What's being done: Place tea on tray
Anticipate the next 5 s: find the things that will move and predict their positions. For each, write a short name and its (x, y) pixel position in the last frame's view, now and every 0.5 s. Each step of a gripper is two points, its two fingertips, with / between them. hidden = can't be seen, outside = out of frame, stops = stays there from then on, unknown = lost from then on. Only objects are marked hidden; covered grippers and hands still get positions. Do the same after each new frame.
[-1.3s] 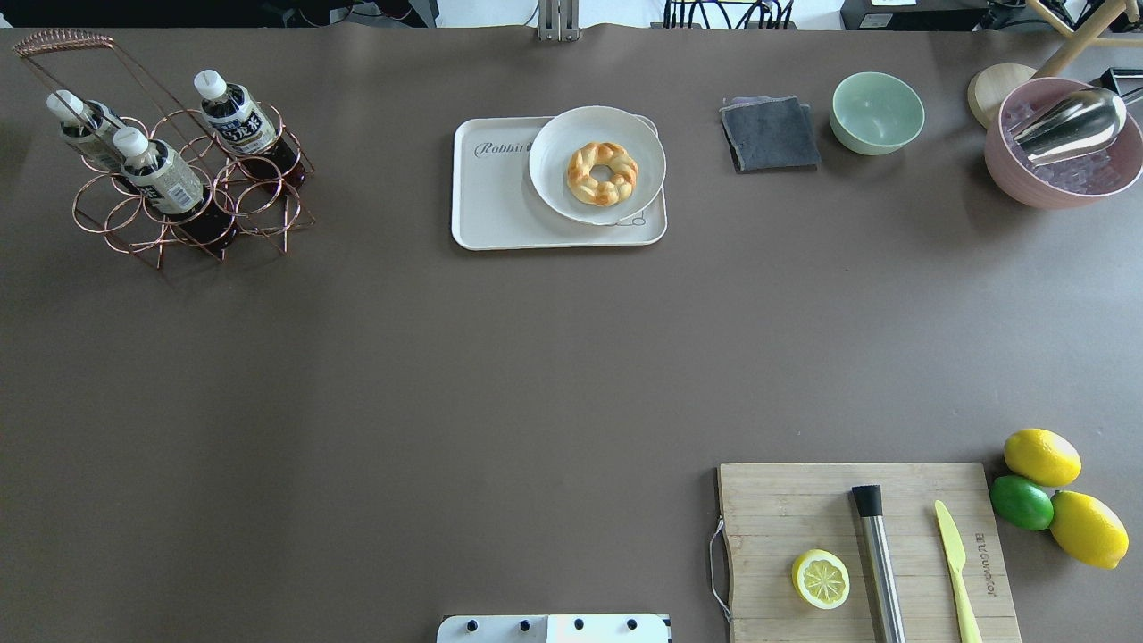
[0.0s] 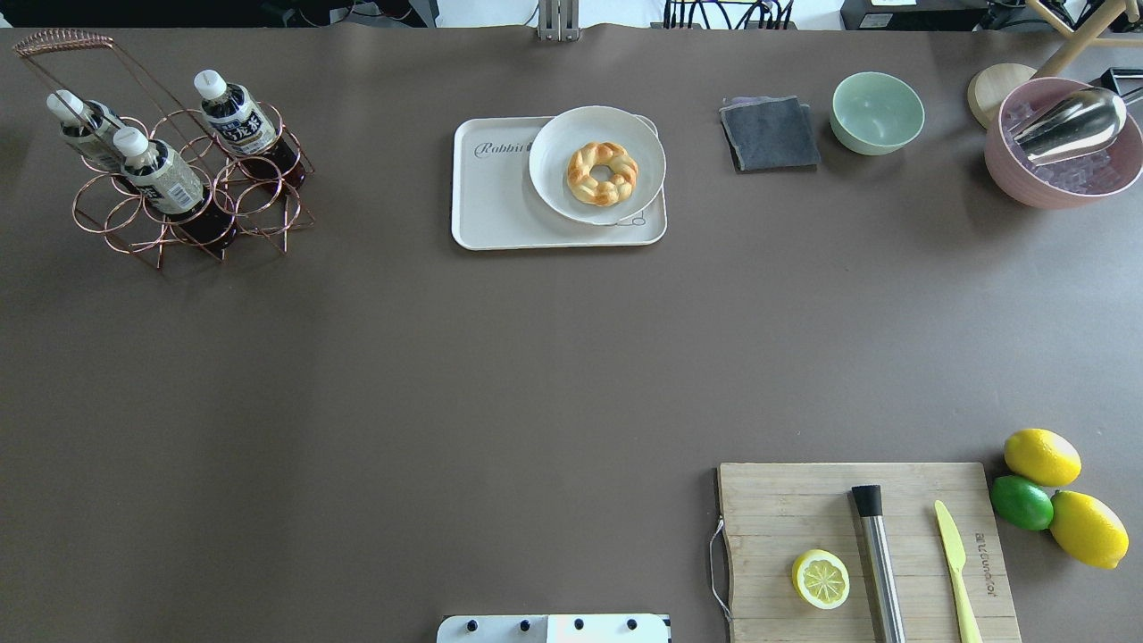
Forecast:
left gripper: outside outside outside outside outside outside (121, 173)/(57, 173) (157, 159)/(90, 159) (171, 149)/(112, 150) (160, 145)/(121, 148) (147, 136)/(118, 140)

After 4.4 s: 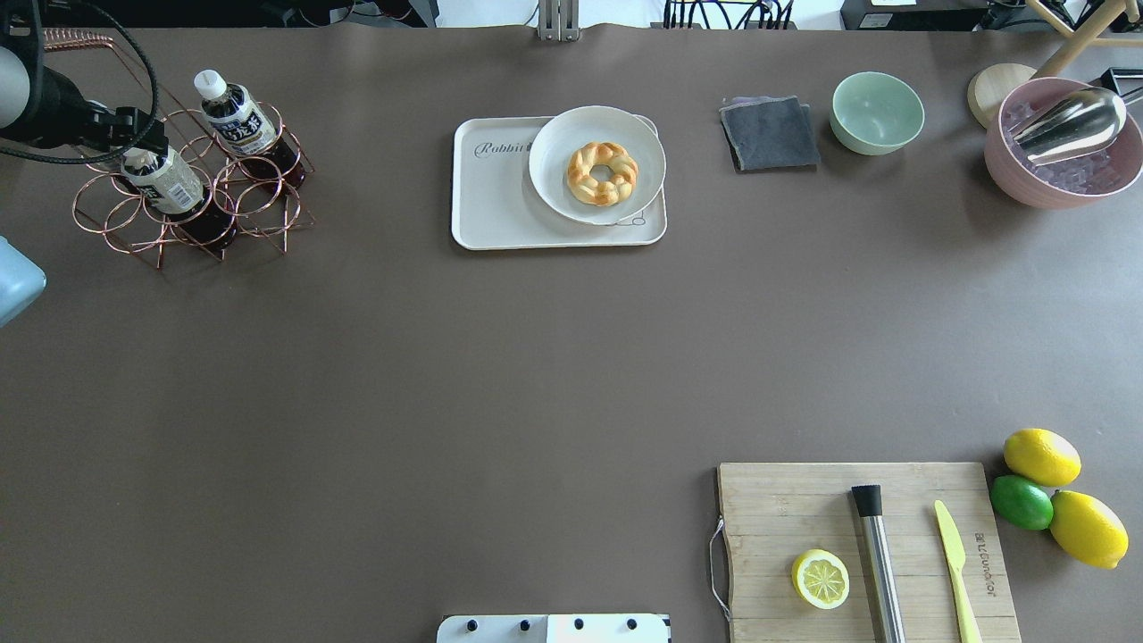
dark tea bottle with white cap: (179, 191) (176, 188) (159, 162) (156, 139) (227, 177) (386, 280) (515, 399) (527, 417) (534, 424) stops
left gripper: (163, 145)/(120, 148) (150, 140)/(121, 144) (124, 103)/(91, 109) (113, 67)/(77, 74) (196, 102)/(160, 109) (375, 223)/(340, 228) (527, 372)/(491, 372) (539, 395)/(503, 395) (547, 404)/(510, 404) (562, 402)/(501, 402) (525, 355)/(438, 355)

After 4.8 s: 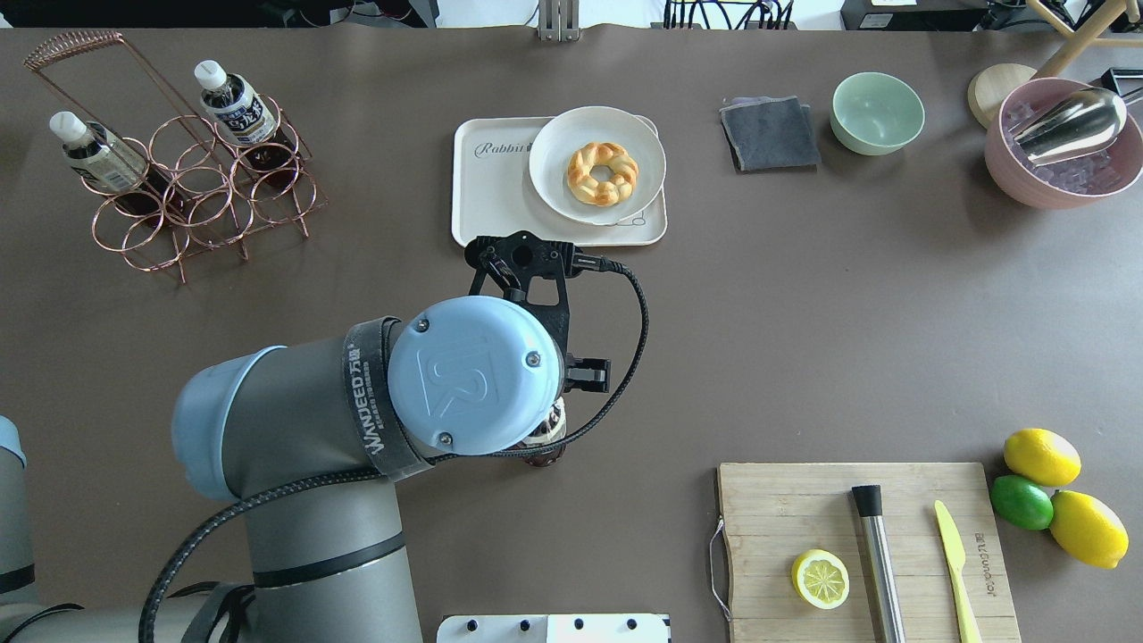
dark tea bottle with white cap: (536, 427) (536, 427) (536, 427) (535, 426) (532, 425) (529, 424) (528, 385) (530, 288) (517, 189) (500, 137) (496, 133)
left gripper: (575, 395)/(486, 395) (449, 296)/(367, 294) (344, 232)/(268, 229) (296, 223)/(221, 220) (296, 224)/(221, 221) (295, 225)/(220, 221) (261, 229)/(186, 225) (175, 240)/(100, 234) outside outside outside
right gripper: outside outside (670, 286)/(763, 313) (526, 368)/(618, 388) (516, 379)/(587, 394) (507, 390)/(556, 400) (503, 351)/(539, 358) (506, 237)/(542, 246) (493, 122)/(529, 131) (476, 70)/(510, 79) (473, 72)/(507, 81)

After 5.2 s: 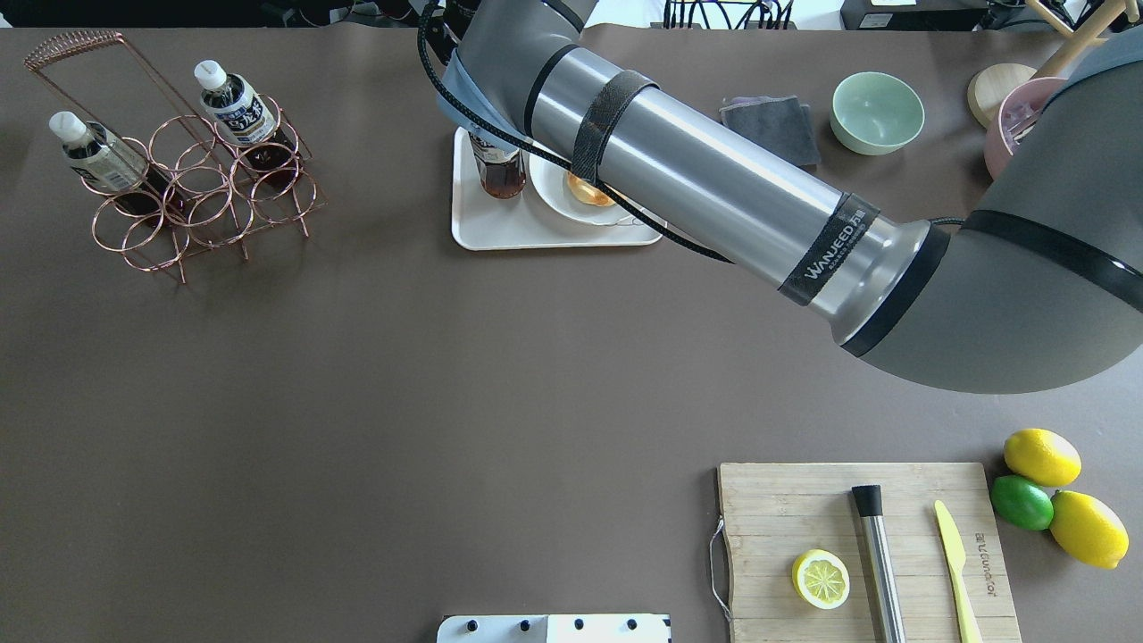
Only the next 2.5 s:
right gripper: (473, 79)/(507, 88) (470, 87)/(511, 98) (490, 75)/(569, 90) outside outside outside

